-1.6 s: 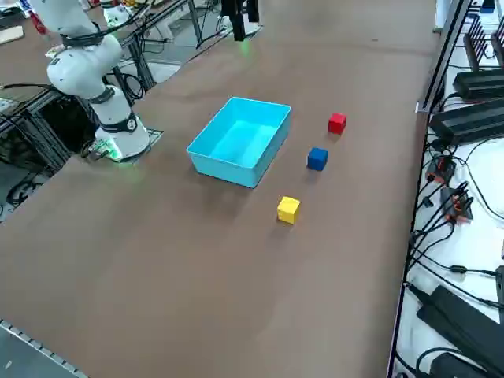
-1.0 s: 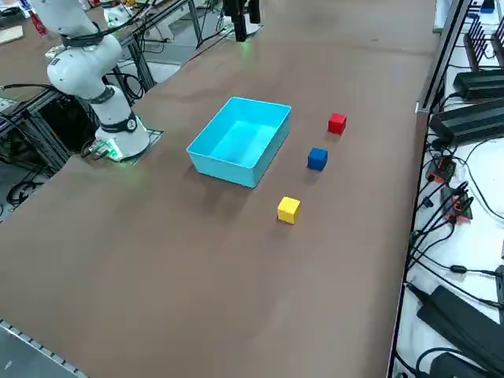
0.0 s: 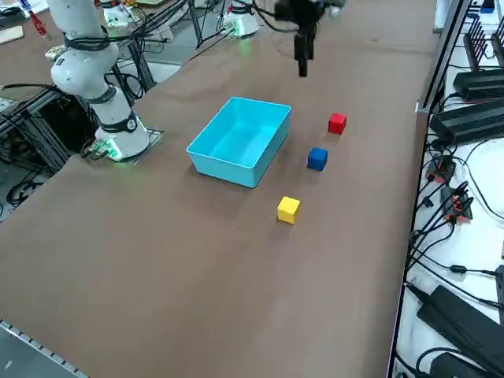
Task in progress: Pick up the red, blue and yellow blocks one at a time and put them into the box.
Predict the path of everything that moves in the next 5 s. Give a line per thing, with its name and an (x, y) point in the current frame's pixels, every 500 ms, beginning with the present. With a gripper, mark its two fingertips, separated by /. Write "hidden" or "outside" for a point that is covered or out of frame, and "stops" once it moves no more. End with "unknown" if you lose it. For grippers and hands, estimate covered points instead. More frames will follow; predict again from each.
red block: (337, 124) (337, 124) (337, 124) (337, 124) (337, 124) (337, 125) (337, 125) (337, 125) (338, 123) (336, 115) (320, 97)
gripper: (304, 77)/(311, 60) (319, 92)/(325, 76) (328, 103)/(334, 87) (334, 112)/(340, 97) (335, 122)/(339, 108) (340, 122)/(343, 108) (339, 127)/(343, 113) (338, 130)/(342, 116) (337, 130)/(342, 120) (336, 123)/(344, 113) (316, 96)/(325, 87)

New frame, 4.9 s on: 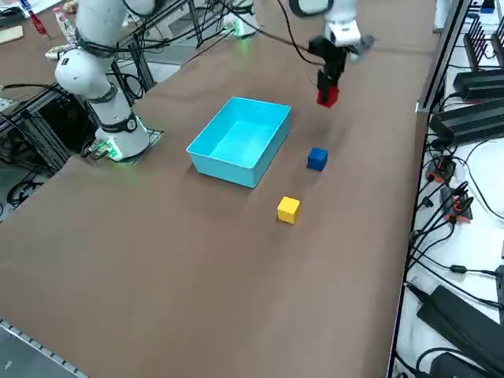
red block: (328, 96) (298, 101) (268, 106) (251, 113) (249, 121) (249, 125) stops
gripper: (324, 102)/(333, 93) (285, 93)/(295, 84) (253, 109)/(262, 99) (248, 123)/(256, 113) (247, 130)/(253, 119) (245, 131)/(252, 119) (245, 119)/(253, 106) (268, 108)/(278, 93) (302, 131)/(311, 115) (315, 149)/(324, 132) (314, 159)/(322, 143)

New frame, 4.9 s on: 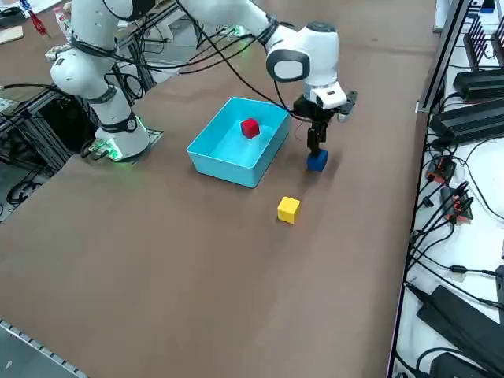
blue block: (317, 159) (319, 157) (321, 155) (316, 146) (293, 118) (272, 119) (253, 129) (239, 137) (239, 140) stops
gripper: (315, 157)/(323, 141) (312, 163)/(320, 148) (315, 165)/(320, 154) (316, 154)/(322, 143) (291, 120)/(298, 109) (252, 117)/(260, 107) (237, 133)/(245, 123) (235, 143)/(242, 133) (234, 147)/(244, 133) (245, 131)/(255, 116) (265, 133)/(276, 116)

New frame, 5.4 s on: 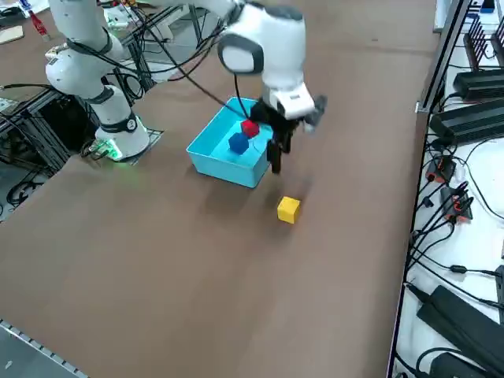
yellow block: (288, 209) (288, 209) (288, 209) (288, 209) (288, 209) (287, 188) (281, 154) (268, 143) (254, 132) (254, 137) (255, 141)
gripper: (276, 172)/(286, 153) (289, 201)/(297, 180) (289, 210)/(296, 188) (287, 220)/(294, 197) (289, 221)/(295, 202) (290, 212)/(295, 195) (281, 151)/(287, 134) (264, 128)/(270, 114) (254, 141)/(261, 128) (254, 144)/(260, 132) (254, 149)/(261, 136)

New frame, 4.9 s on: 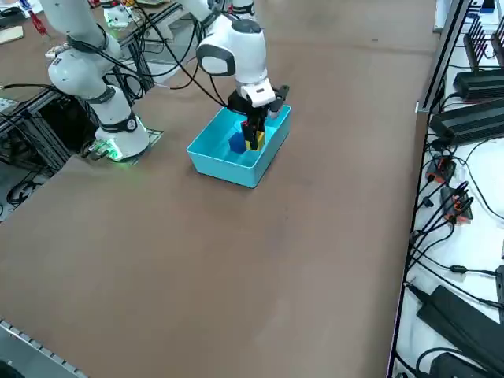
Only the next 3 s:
yellow block: (254, 140) (257, 143) (260, 146) stops
gripper: (254, 148)/(261, 136) (256, 148)/(265, 132) (261, 133)/(270, 116) (263, 107)/(273, 90) (257, 92)/(267, 74) (249, 80)/(261, 62) (239, 63)/(253, 45)

